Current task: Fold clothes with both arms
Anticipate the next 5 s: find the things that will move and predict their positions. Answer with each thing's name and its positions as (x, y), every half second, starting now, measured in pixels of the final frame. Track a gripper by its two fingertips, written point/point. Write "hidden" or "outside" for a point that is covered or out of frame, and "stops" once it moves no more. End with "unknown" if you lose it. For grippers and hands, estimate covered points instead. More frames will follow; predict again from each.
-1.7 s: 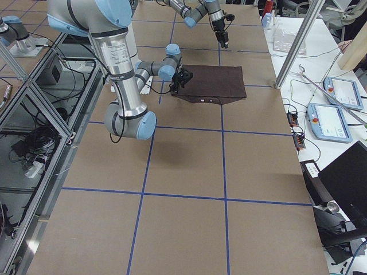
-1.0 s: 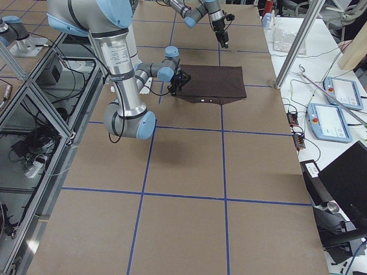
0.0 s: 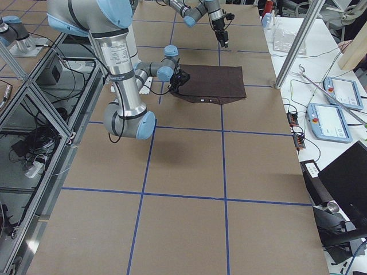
robot's left gripper: (223, 47)/(226, 48) (222, 47)/(226, 47) (222, 47)/(226, 47) (222, 47)/(226, 47) (222, 47)/(226, 47) (220, 47)/(224, 47) (207, 52)/(211, 52) (182, 59)/(186, 61) (173, 62)/(177, 64) (170, 64)/(174, 67) (169, 66)/(172, 68)

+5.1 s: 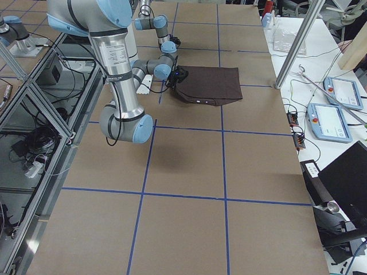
dark brown T-shirt: (207, 85) (203, 84) (200, 84) (199, 83) (205, 83) (207, 84) (210, 85) stops
robot's left gripper: (170, 67)/(172, 68) (172, 64)/(172, 64) (167, 51)/(167, 51) (178, 46)/(178, 46) (198, 48)/(198, 48) (228, 53)/(229, 53) (231, 46)/(235, 48) (223, 50)/(224, 51) (214, 67)/(214, 67) (220, 76)/(220, 76) (241, 66)/(241, 66)
robot's right gripper: (174, 89)/(174, 89) (174, 88)/(174, 88) (167, 80)/(167, 81) (181, 73)/(181, 74) (203, 75)/(203, 75) (229, 85)/(227, 87) (247, 79)/(241, 89) (242, 82)/(235, 92) (237, 87)/(230, 97) (236, 88)/(229, 99) (235, 89)/(227, 100)

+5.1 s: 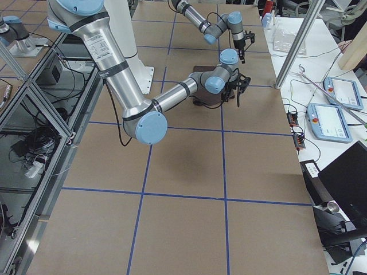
robot's left gripper: (243, 63)/(243, 63) (235, 41)/(235, 42) (228, 12)/(228, 12) outside outside outside outside outside outside outside outside
robot's right gripper: (234, 90)/(227, 101) (232, 106)/(226, 118) (224, 140)/(225, 156) (209, 160)/(212, 180) (206, 160)/(209, 180) (204, 161)/(207, 181) (202, 164)/(205, 184) (201, 165)/(204, 185) (200, 167)/(202, 186) (202, 163)/(204, 183) (203, 158)/(206, 178)

